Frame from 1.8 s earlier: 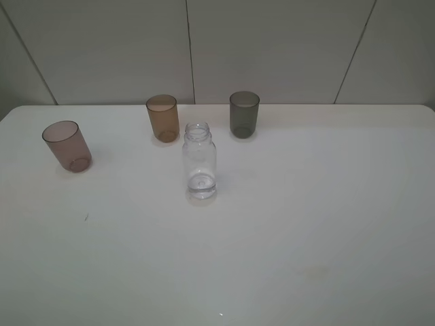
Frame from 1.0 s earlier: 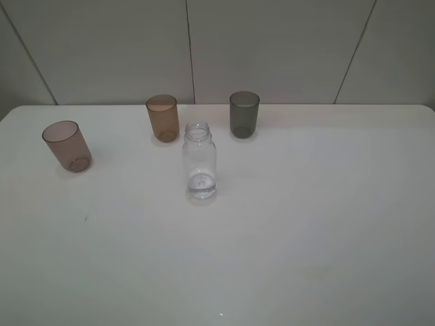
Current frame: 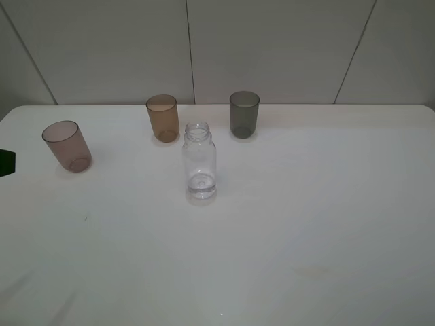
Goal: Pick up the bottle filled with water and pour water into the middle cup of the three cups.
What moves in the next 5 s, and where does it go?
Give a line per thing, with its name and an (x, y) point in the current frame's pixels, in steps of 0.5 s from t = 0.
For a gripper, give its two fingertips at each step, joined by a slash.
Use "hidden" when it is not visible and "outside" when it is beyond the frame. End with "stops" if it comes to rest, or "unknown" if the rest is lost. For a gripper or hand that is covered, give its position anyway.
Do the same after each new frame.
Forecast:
black robot gripper: outside outside outside (142, 170)/(185, 193) (144, 157)/(187, 178) (148, 148)/(192, 167) (159, 154)/(201, 172) (170, 155)/(213, 173) (181, 146)/(225, 162) (184, 149)/(226, 165) (187, 146)/(228, 161)

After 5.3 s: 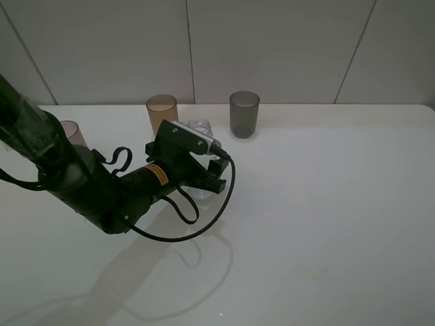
clear plastic bottle: (200, 160) (203, 157) (205, 156) (197, 145) (181, 121) (162, 96) (130, 70) (101, 57) (79, 55) (78, 58) (74, 65)
black robot gripper: (188, 146)/(228, 160) (195, 148)/(226, 158) (197, 148)/(226, 158) (191, 137)/(220, 148) (177, 112)/(206, 126) (159, 87)/(188, 103) (126, 61)/(155, 78) (100, 48)/(130, 66) (78, 46)/(106, 65) (79, 46)/(104, 68) (77, 53)/(98, 76)

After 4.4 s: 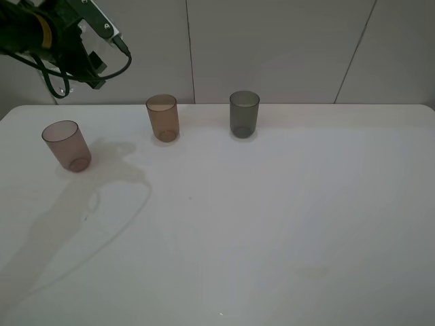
clear plastic bottle: (79, 56) (75, 64) (71, 71) (73, 79) (78, 85) (85, 87) (95, 87) (103, 88) (107, 88) (110, 85) (114, 79)
black robot gripper: (80, 45)/(105, 66) (78, 51)/(99, 74) (76, 58)/(93, 83) (79, 64)/(92, 92) (86, 69)/(94, 99) (95, 72)/(100, 101) (105, 72)/(107, 101) (113, 73)/(112, 102) (118, 74)/(114, 103) (122, 72)/(116, 101) (126, 68)/(118, 97)

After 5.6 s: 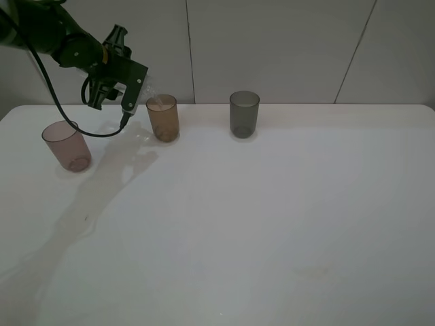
clear plastic bottle: (116, 75) (117, 74) (119, 72) (121, 69) (123, 66) (125, 64) (127, 63) (122, 59) (108, 56) (134, 48) (171, 62)
black robot gripper: (129, 67)/(116, 94) (130, 66)/(116, 93) (132, 65)/(116, 91) (135, 61)/(117, 88) (137, 59)/(118, 84) (140, 58)/(118, 83) (143, 55)/(119, 80) (139, 52)/(117, 78) (125, 47)/(109, 76) (135, 42)/(151, 64) (167, 58)/(197, 71)

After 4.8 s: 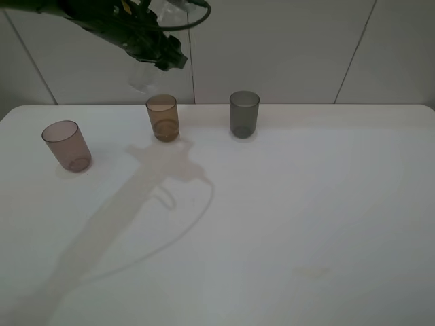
clear plastic bottle: (157, 45) (192, 88) (203, 129) (204, 147) (203, 149) (196, 152) stops
black robot gripper: (156, 43)/(186, 59) (185, 80)/(214, 89) (198, 122)/(228, 130) (197, 140)/(226, 151) (188, 137)/(234, 152) (186, 87)/(232, 103) (107, 34)/(154, 42) (44, 0)/(92, 2) outside outside outside

